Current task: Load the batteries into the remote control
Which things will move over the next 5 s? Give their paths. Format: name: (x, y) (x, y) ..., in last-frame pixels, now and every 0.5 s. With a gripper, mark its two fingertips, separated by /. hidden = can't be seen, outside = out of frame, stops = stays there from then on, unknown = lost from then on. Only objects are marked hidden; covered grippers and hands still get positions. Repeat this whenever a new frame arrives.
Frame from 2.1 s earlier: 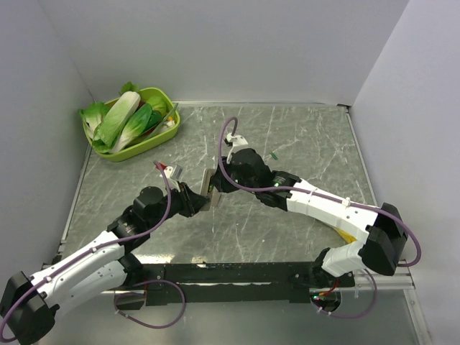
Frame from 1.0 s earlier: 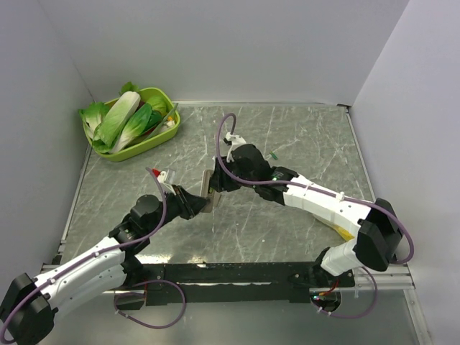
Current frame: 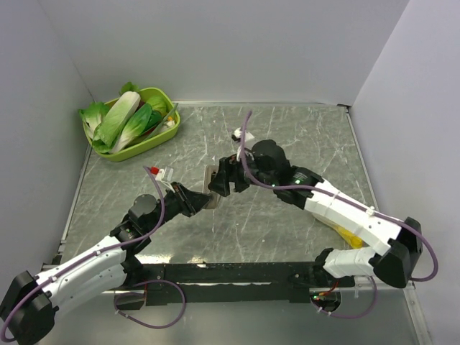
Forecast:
robot's right gripper: (209, 185)/(225, 177) (221, 174)/(232, 172) (220, 170)/(226, 168) (221, 171)/(228, 169) (219, 162)/(226, 160) (219, 170)/(225, 169) (216, 173)/(220, 172) (217, 172)/(218, 172) (216, 173)/(217, 173) (217, 174)/(221, 172) (221, 169)/(229, 159)

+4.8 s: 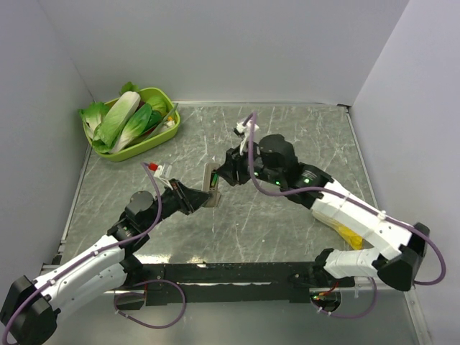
robot's right gripper: (217, 171)/(225, 164) (227, 184)/(231, 170) (225, 181)/(227, 169) (223, 175)/(225, 168) (223, 175)/(223, 170) (221, 173)/(221, 172) (218, 172)/(218, 172) (219, 177)/(220, 173) (221, 178)/(227, 162) (230, 172)/(240, 153) (225, 179)/(227, 165)

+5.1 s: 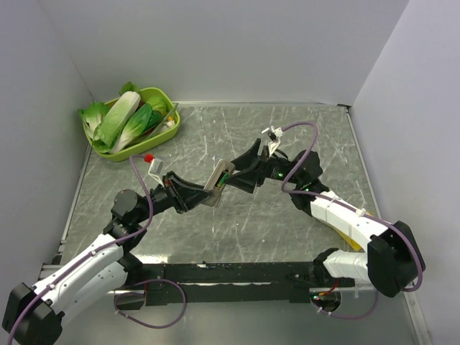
grey remote control: (218, 183) (218, 183) (219, 183) (219, 186) (216, 184) (208, 187) (201, 194) stops
green battery: (223, 180) (222, 181) (222, 181) (221, 184) (218, 180) (210, 182) (203, 188) (200, 187) stops
robot's left gripper: (211, 189)/(212, 191) (212, 190)/(212, 192) (214, 189)/(216, 193) (221, 193)/(222, 196) (219, 193)/(221, 195) (211, 193)/(214, 194) (204, 201)/(207, 201) (202, 199)/(205, 199) stops
robot's right gripper: (225, 178)/(226, 165) (225, 174)/(225, 168) (224, 173)/(224, 168) (222, 175)/(222, 171) (220, 175)/(221, 167) (234, 156)/(249, 144) (267, 149)/(283, 146) (275, 155)/(279, 154) (275, 159)/(278, 159) (276, 159)/(276, 159) (263, 200)/(263, 200)

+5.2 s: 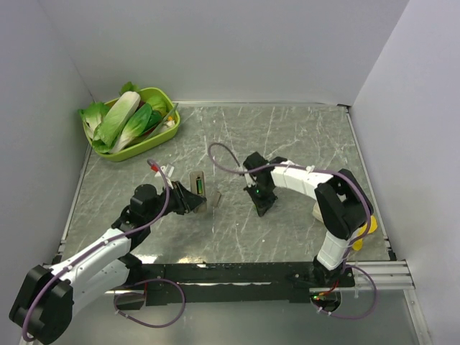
green battery: hidden hidden hidden (213, 187) (207, 188) (206, 188) (205, 187) (203, 186) (202, 186) (202, 190) (198, 184)
robot's left gripper: (202, 198)/(205, 198) (200, 199)/(203, 199) (202, 200)/(205, 200) (206, 197)/(208, 198) (210, 197)/(212, 198) (211, 196)/(213, 197) (213, 197)/(214, 198) (212, 197)/(214, 197) (211, 196)/(213, 195) (209, 196)/(210, 196) (208, 194)/(208, 193)
robot's right gripper: (261, 214)/(261, 214) (256, 218)/(261, 215) (253, 216)/(253, 216) (215, 190)/(215, 190) (213, 196)/(213, 196) (212, 198)/(212, 198) (211, 197)/(211, 197) (208, 196)/(208, 196) (203, 193)/(207, 193) (196, 190)/(209, 188) (206, 182)/(221, 180)

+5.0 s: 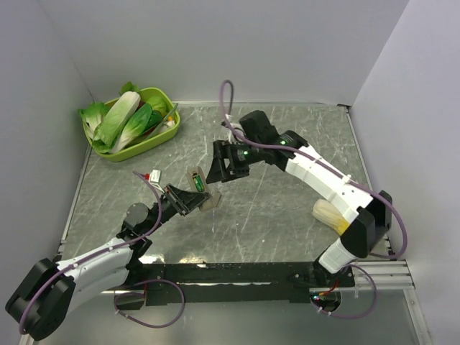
grey remote control: (201, 189) (201, 189) (199, 187) (199, 186) (199, 185) (199, 183) (198, 181) (199, 182) (201, 182) stops
green battery: (201, 183) (201, 183) (200, 182) (200, 181) (200, 179) (199, 178) (199, 175) (200, 176) (201, 175) stops
green battery: (198, 184) (198, 184) (197, 183) (197, 181) (197, 180) (197, 178) (196, 176) (197, 177) (198, 176) stops
robot's right gripper: (206, 182)/(221, 180) (200, 176)/(210, 177) (200, 176)/(202, 177) (197, 176)/(200, 177) (197, 175)/(199, 175) (197, 172)/(199, 173) (197, 170)/(198, 171) (198, 172)/(206, 173) (204, 177)/(213, 168) (200, 185)/(207, 176) (200, 185)/(205, 178)

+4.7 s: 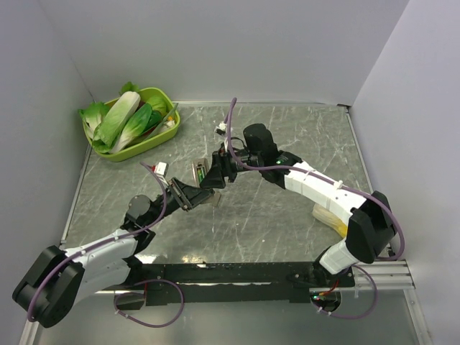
robot's right gripper: (200, 185)/(206, 177) (200, 183)/(204, 178) (197, 179)/(203, 173) (200, 180)/(209, 173) (220, 176)/(227, 156) (213, 178)/(214, 162) (210, 183)/(209, 173) (209, 185)/(208, 176) (208, 182)/(208, 178) stops

